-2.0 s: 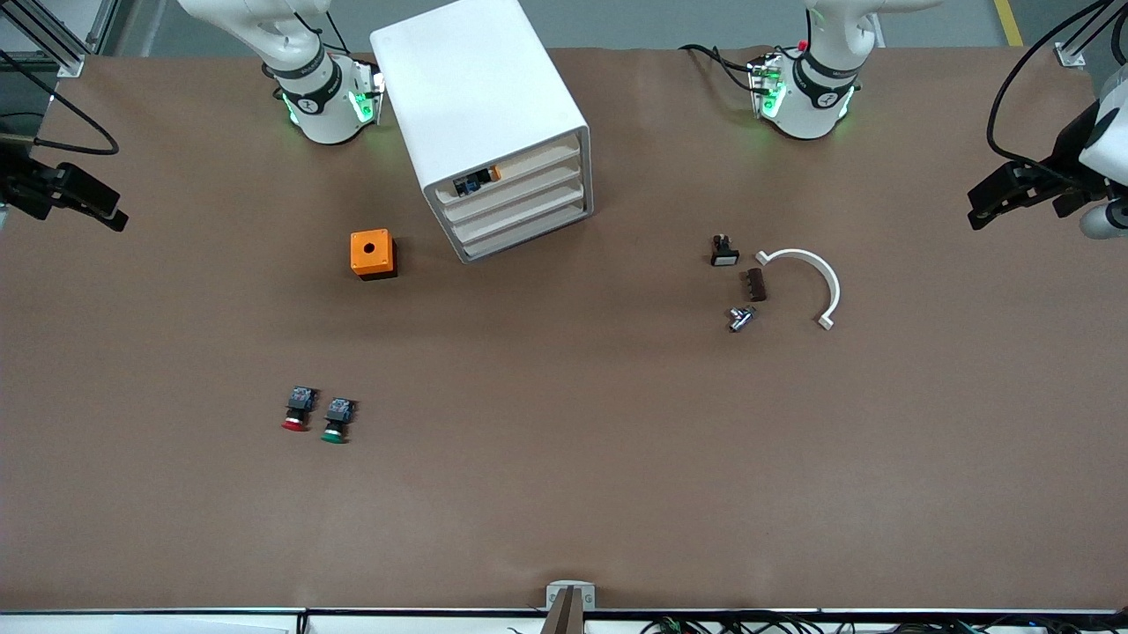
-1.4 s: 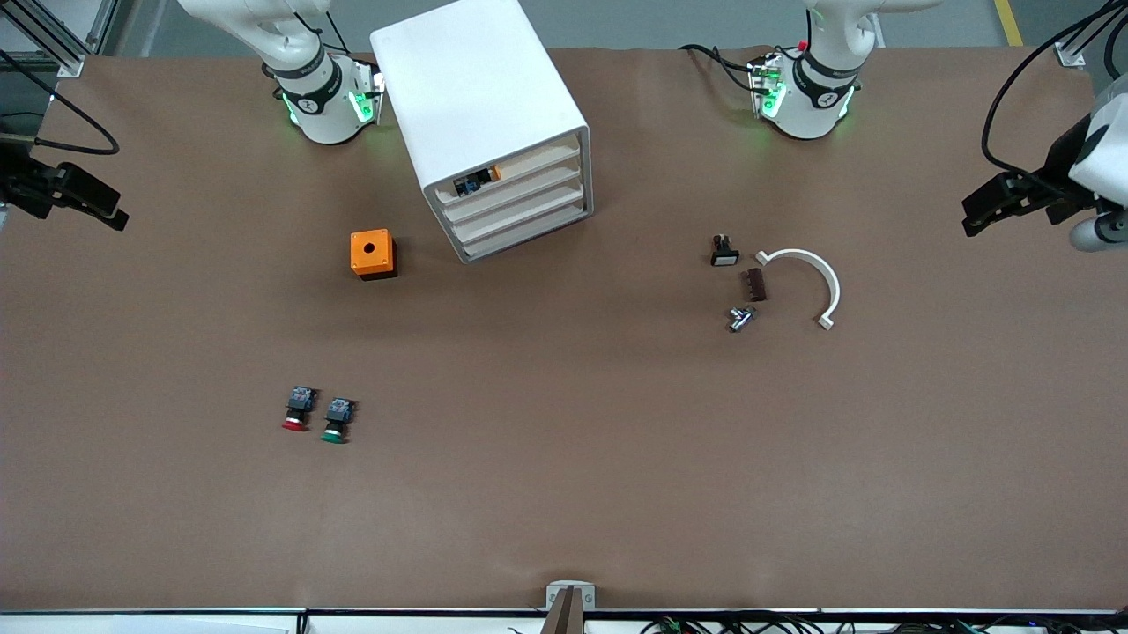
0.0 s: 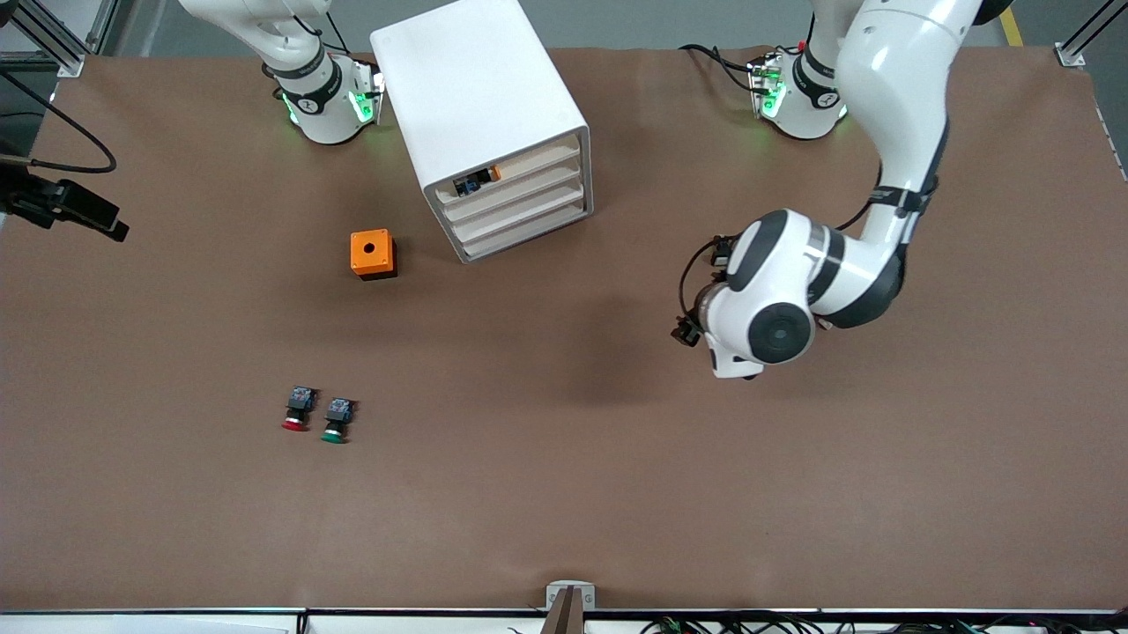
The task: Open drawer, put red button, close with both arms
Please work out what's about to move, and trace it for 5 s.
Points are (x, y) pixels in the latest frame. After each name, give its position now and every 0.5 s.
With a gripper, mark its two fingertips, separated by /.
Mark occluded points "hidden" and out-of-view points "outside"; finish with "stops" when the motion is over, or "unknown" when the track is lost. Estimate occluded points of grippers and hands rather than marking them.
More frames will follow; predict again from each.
red push button: (298, 409) (298, 409) (298, 409) (298, 409) (298, 409) (298, 409) (298, 409) (298, 409) (298, 409) (298, 407) (304, 364)
white drawer: (493, 144) (493, 144) (493, 144) (493, 144) (493, 144) (493, 144) (509, 173) (525, 204) stops
robot's left gripper: (683, 319)/(715, 279) (622, 291)/(639, 245) (580, 263)/(586, 219) (550, 240)/(544, 205) (528, 221)/(521, 195) (515, 199)/(511, 182) (521, 207)/(519, 202) (552, 261)/(551, 255) (568, 293)/(565, 270) (614, 343)/(609, 301) (702, 389)/(689, 346)
robot's right gripper: (53, 222)/(122, 234) (56, 223)/(122, 235) (58, 227)/(124, 239) (52, 228)/(116, 242) (53, 225)/(118, 239) (100, 253)/(163, 263) (205, 343)/(255, 351) (257, 374)/(300, 384) (284, 384)/(323, 393) (294, 390)/(312, 395) (286, 369)/(304, 374)

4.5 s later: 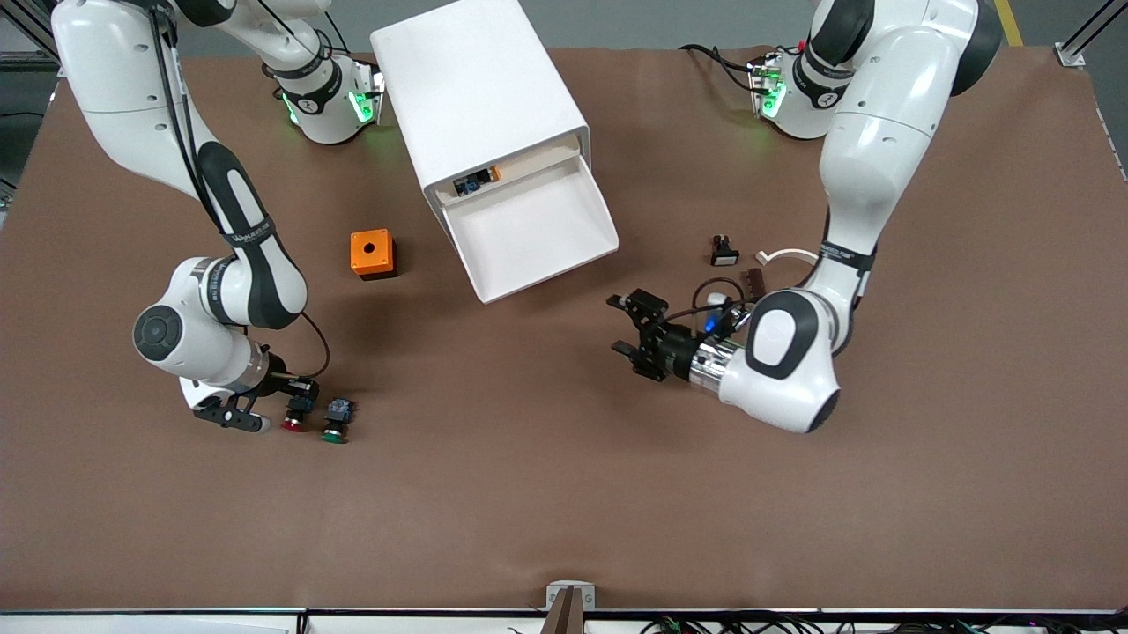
red push button: (298, 409) (304, 365) (310, 321) (390, 271) (481, 256) (510, 261) (516, 265) (521, 267) (513, 253) hidden (492, 199)
white drawer: (524, 213) (524, 213) (524, 213) (524, 213) (524, 213) (524, 213) (524, 213) (523, 213) (515, 198) (496, 151) (493, 144)
robot's left gripper: (612, 342)/(607, 300) (700, 389)/(688, 346) (792, 415)/(782, 364) (820, 416)/(827, 362) (727, 397)/(762, 358) (671, 373)/(717, 351) (627, 340)/(674, 323) (576, 316)/(624, 303) (533, 273)/(579, 258) (503, 227)/(546, 212) (503, 235)/(547, 216)
robot's right gripper: (294, 390)/(312, 395) (286, 370)/(305, 375) (298, 298)/(317, 311) (411, 237)/(425, 257) (506, 230)/(515, 250) (538, 245)/(544, 265) (523, 243)/(537, 288) (349, 261)/(386, 306) (190, 276)/(247, 301) (82, 258)/(148, 269) (58, 219)/(126, 228)

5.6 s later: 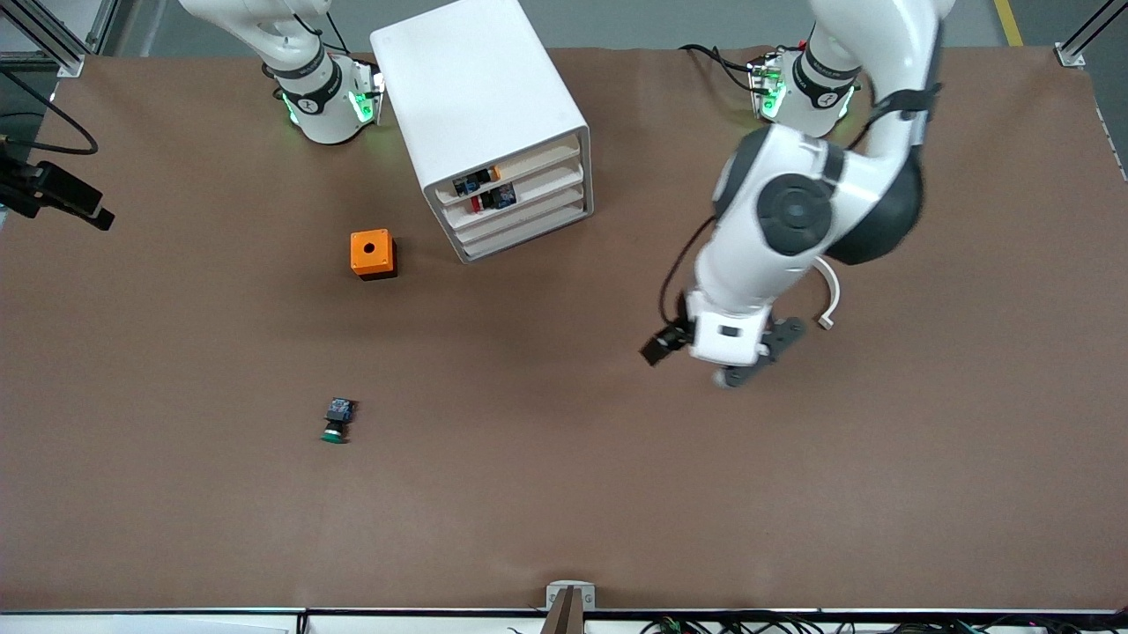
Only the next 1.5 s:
robot's left gripper: (658, 357)/(703, 324) (826, 340)/(884, 310) (980, 274)/(1050, 257) (998, 227)/(1069, 214)

